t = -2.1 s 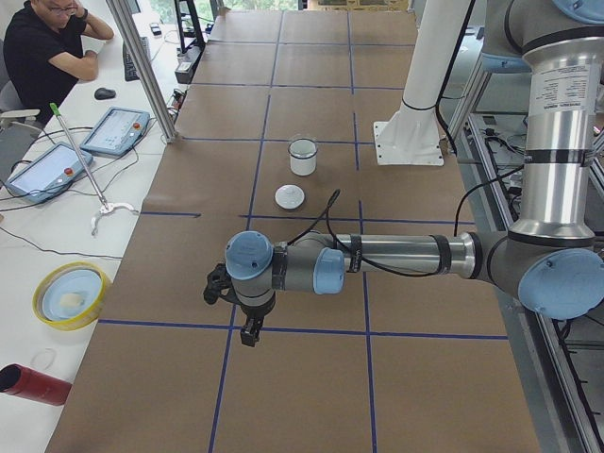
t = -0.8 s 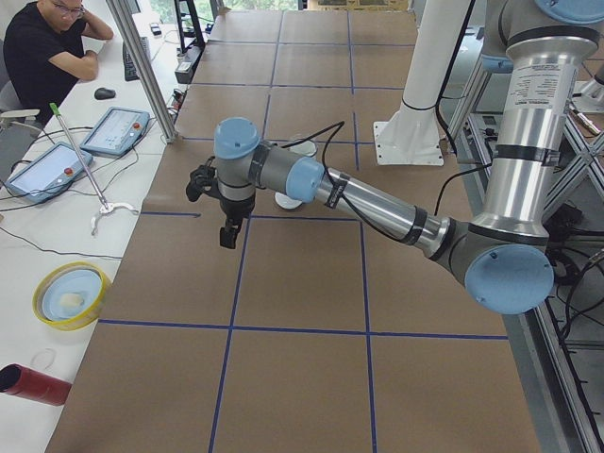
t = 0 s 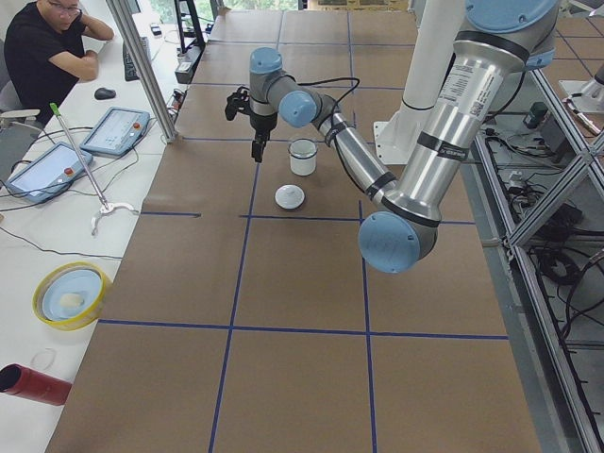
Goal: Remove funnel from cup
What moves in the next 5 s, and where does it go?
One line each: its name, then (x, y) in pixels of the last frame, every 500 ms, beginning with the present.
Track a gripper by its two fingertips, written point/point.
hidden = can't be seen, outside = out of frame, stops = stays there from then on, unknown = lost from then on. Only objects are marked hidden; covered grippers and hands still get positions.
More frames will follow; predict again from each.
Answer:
clear glass funnel: (303, 149) (303, 149) (303, 149) (303, 149) (303, 149) (303, 149) (302, 149) (302, 148) (296, 146) (284, 141) (269, 135)
robot's left gripper: (259, 162)/(267, 142) (275, 157)/(282, 139) (296, 162)/(300, 145) (303, 164)/(306, 149) (303, 159)/(305, 153) (303, 159)/(304, 155) (303, 158)/(303, 157) (300, 156)/(301, 156) (293, 154)/(293, 153) (288, 149)/(288, 148) (278, 142)/(279, 141)

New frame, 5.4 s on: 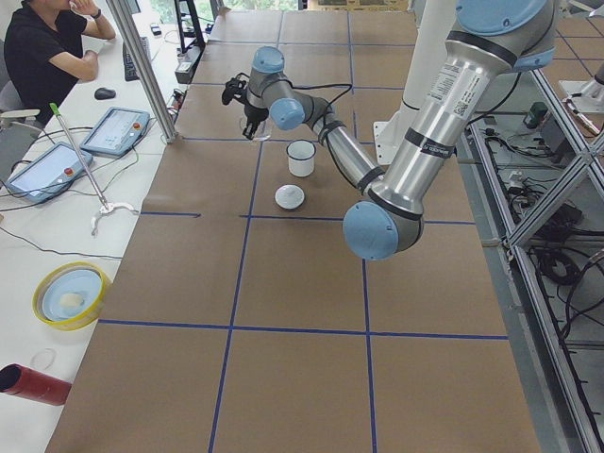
clear glass funnel: (256, 129) (235, 142) (214, 154) (208, 165) (217, 174) (225, 182) (227, 184) (228, 186) stops
robot's left gripper: (250, 139)/(251, 138) (222, 146)/(222, 145) (202, 164)/(203, 163) (214, 179)/(214, 178) (223, 189)/(223, 188) (228, 193)/(228, 192) (228, 198)/(232, 187) (231, 195)/(239, 176) (251, 198)/(260, 179) (265, 193)/(274, 174) (265, 186)/(272, 168)

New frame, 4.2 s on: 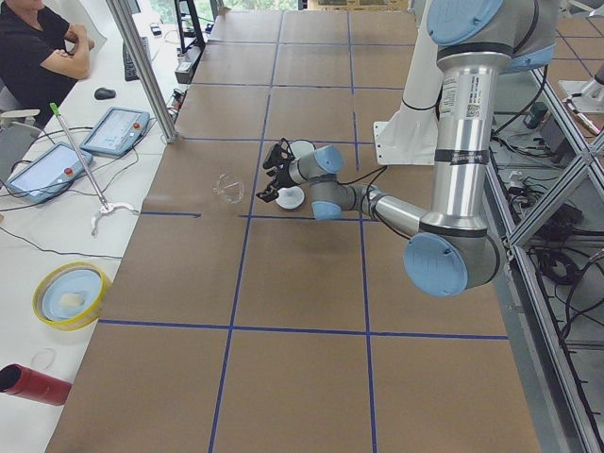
robot's left gripper: (258, 196)/(268, 176) (266, 192)/(275, 173) (267, 186)/(273, 168) (272, 197)/(276, 180) (283, 199)/(287, 181) (286, 199)/(288, 184) (286, 196)/(288, 186) stops

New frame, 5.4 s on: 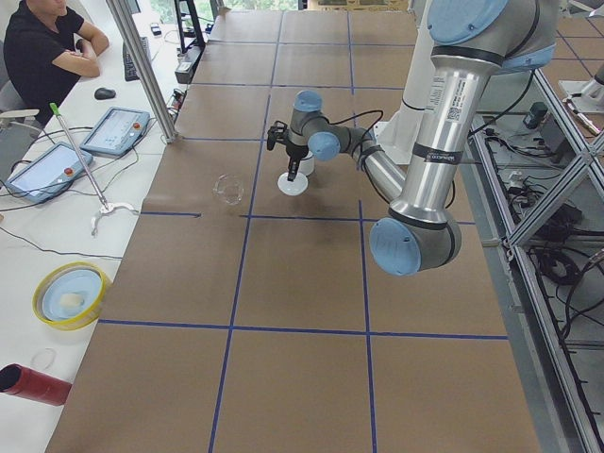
white round lid: (293, 183) (297, 166) (302, 149) (305, 141) (305, 143) (303, 145) stops
robot's left gripper: (291, 181)/(292, 174) (300, 157)/(300, 150) (302, 138)/(302, 132) (303, 139)/(304, 133) (302, 141)/(303, 135) (300, 143)/(301, 137) (300, 144)/(301, 138) (299, 144)/(301, 138) (298, 148)/(300, 133) (294, 144)/(297, 127) (271, 140)/(277, 123)

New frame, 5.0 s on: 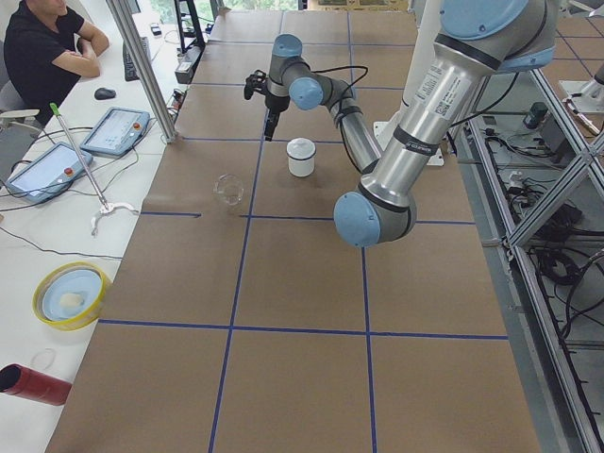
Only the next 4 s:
robot's left gripper: (269, 141)/(275, 124) (230, 191)/(243, 171) (213, 288)/(230, 260) (247, 344)/(258, 310) (262, 346)/(272, 312) (269, 344)/(277, 310) stops

